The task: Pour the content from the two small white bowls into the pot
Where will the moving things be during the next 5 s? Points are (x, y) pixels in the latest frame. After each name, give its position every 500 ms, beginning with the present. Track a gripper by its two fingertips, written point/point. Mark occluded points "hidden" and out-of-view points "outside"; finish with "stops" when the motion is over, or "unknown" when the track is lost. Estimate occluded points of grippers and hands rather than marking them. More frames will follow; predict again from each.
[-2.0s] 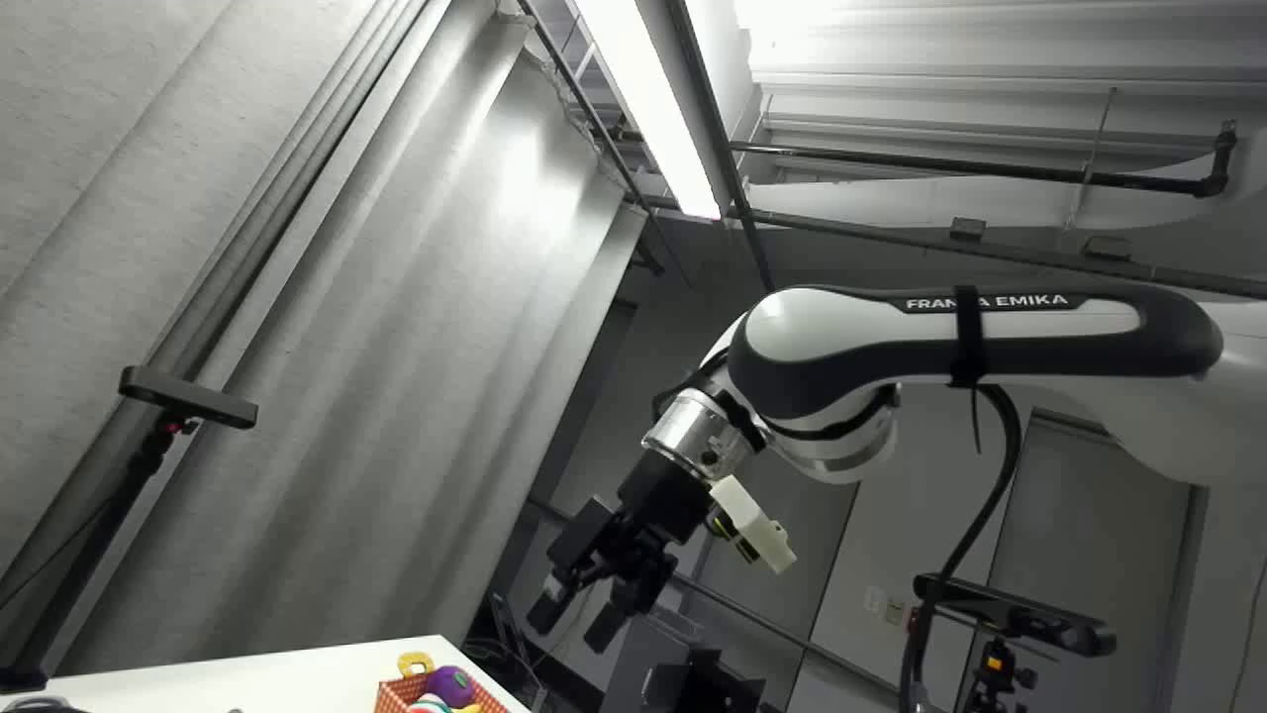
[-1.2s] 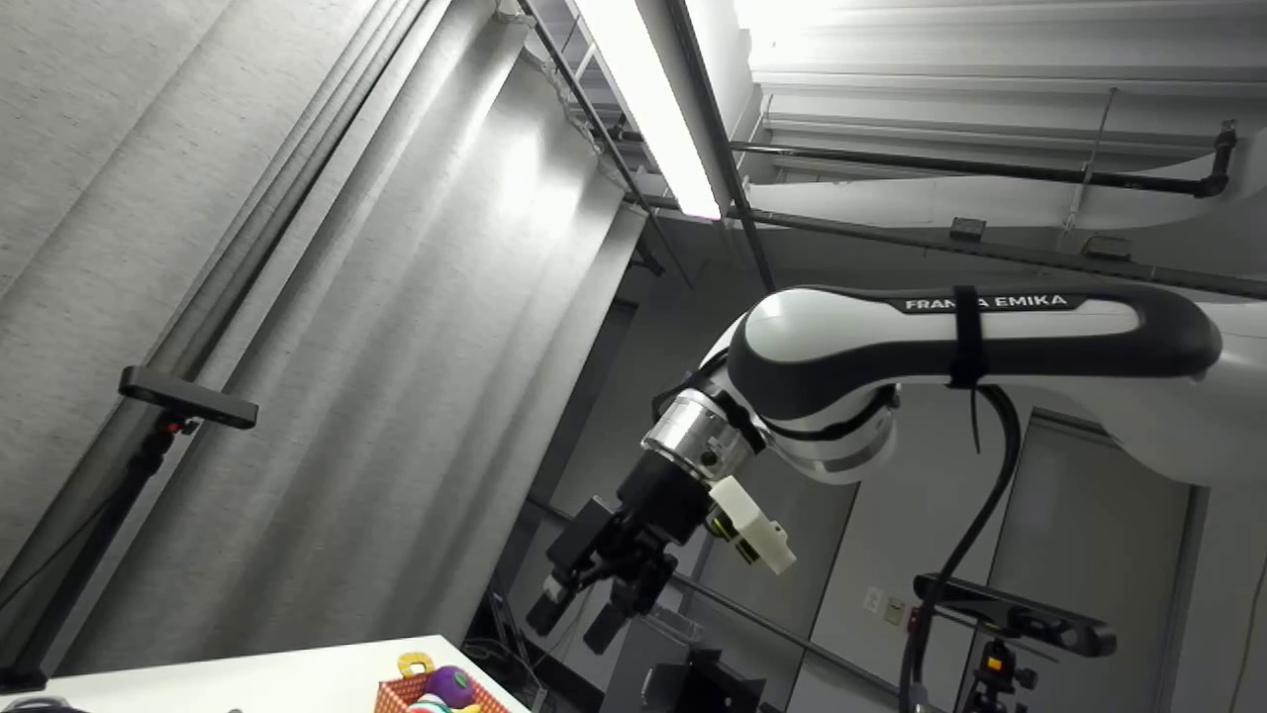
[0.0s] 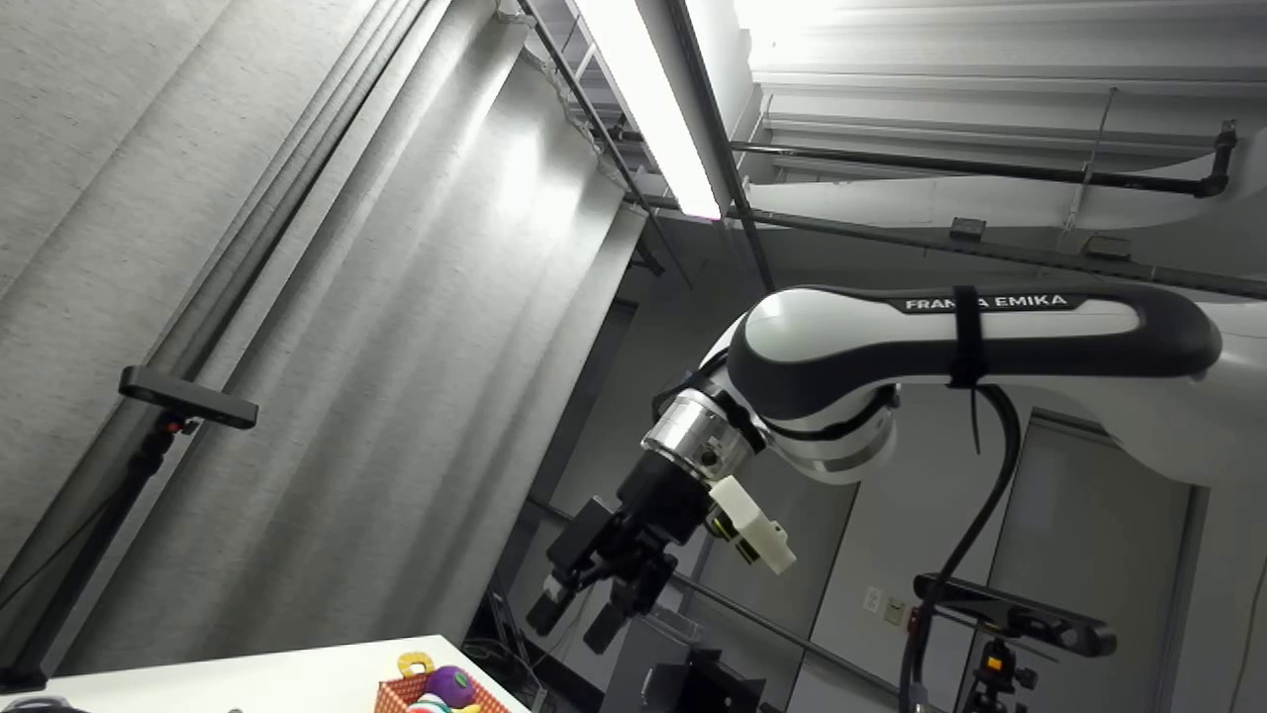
gripper: (593, 645)/(540, 630) (593, 646)/(540, 631) (592, 670)/(536, 663) outside outside outside outside outside outside outside outside

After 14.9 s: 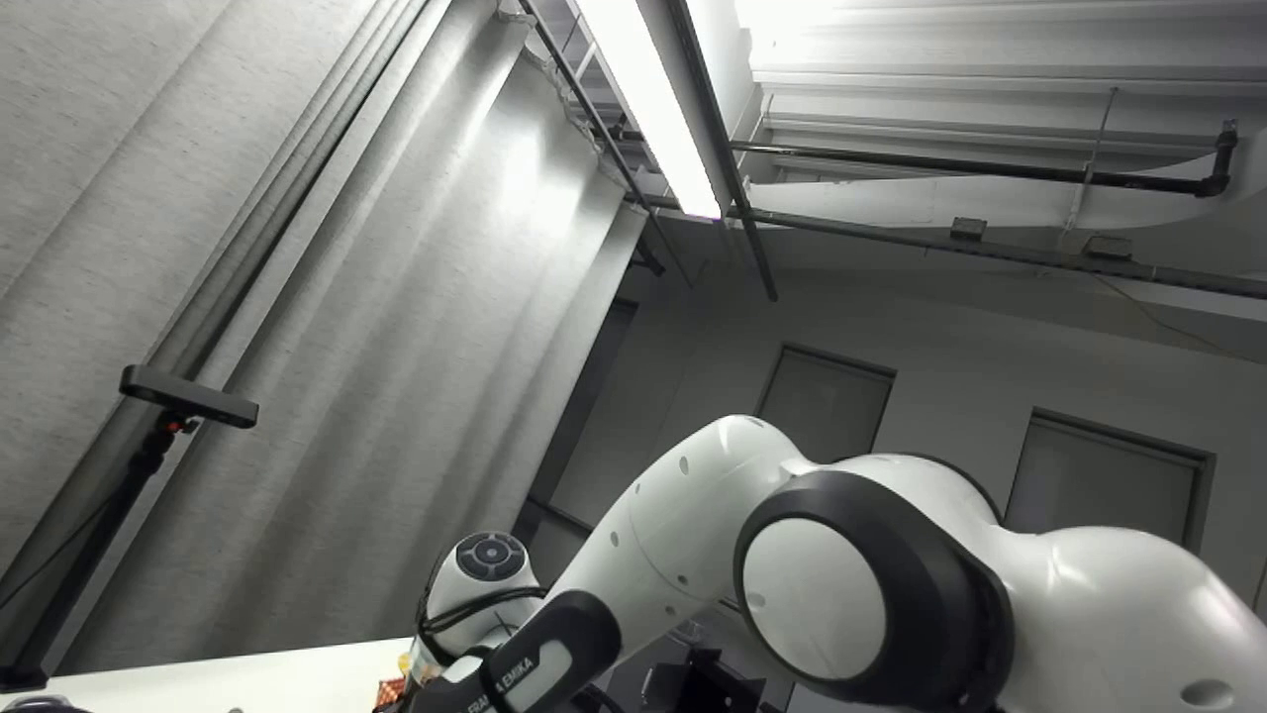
yellow cup: (386, 711) (389, 707) (394, 700) (406, 685) (411, 675) (412, 667) (420, 652) (432, 632) (436, 618) (438, 617) (436, 638)
gripper: outside (420, 703)/(417, 704) (428, 703)/(425, 705) (438, 670)/(435, 672) (444, 657)/(441, 658) (440, 649)/(437, 650) (443, 629)/(441, 631) (461, 613)/(459, 615) (463, 594)/(461, 595) (464, 593)/(462, 595) (469, 616)/(467, 618)

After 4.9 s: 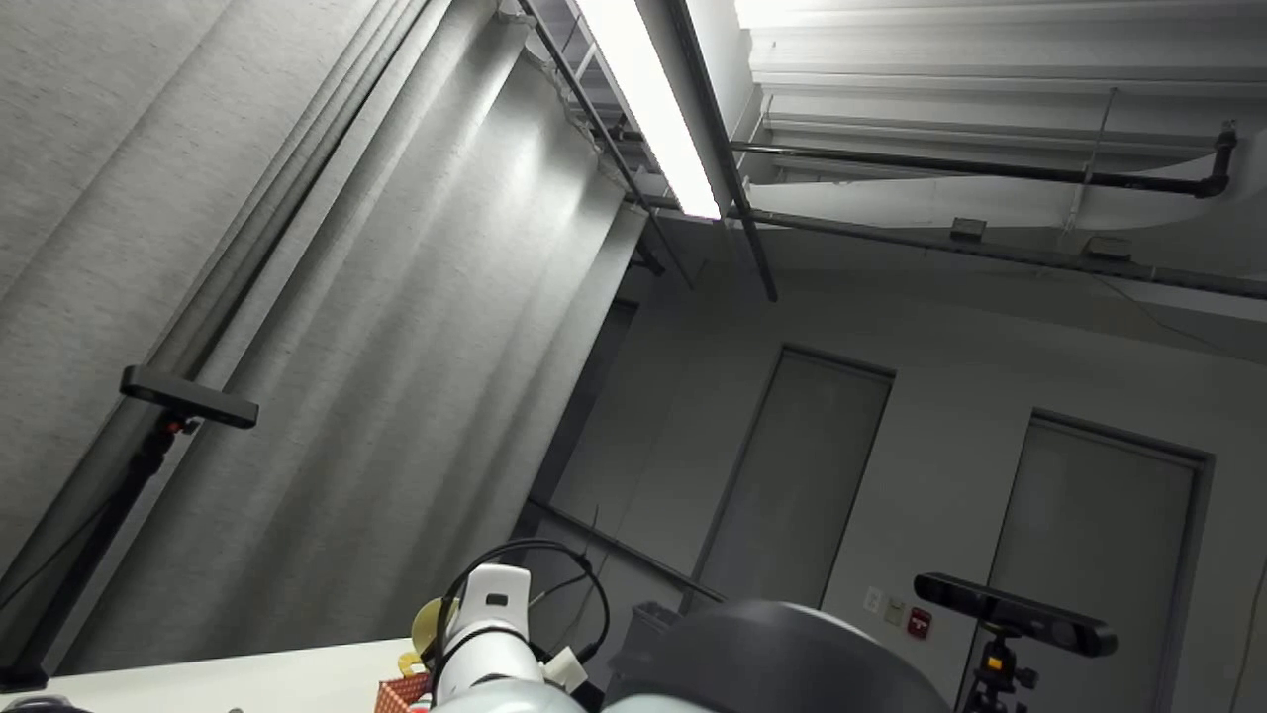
yellow cup: (440, 630) (428, 660) (411, 689) (385, 708) hidden hidden hidden hidden hidden hidden hidden
gripper: (468, 608)/(466, 610) (465, 641)/(462, 643) (445, 682)/(443, 683) outside outside outside outside outside outside outside outside

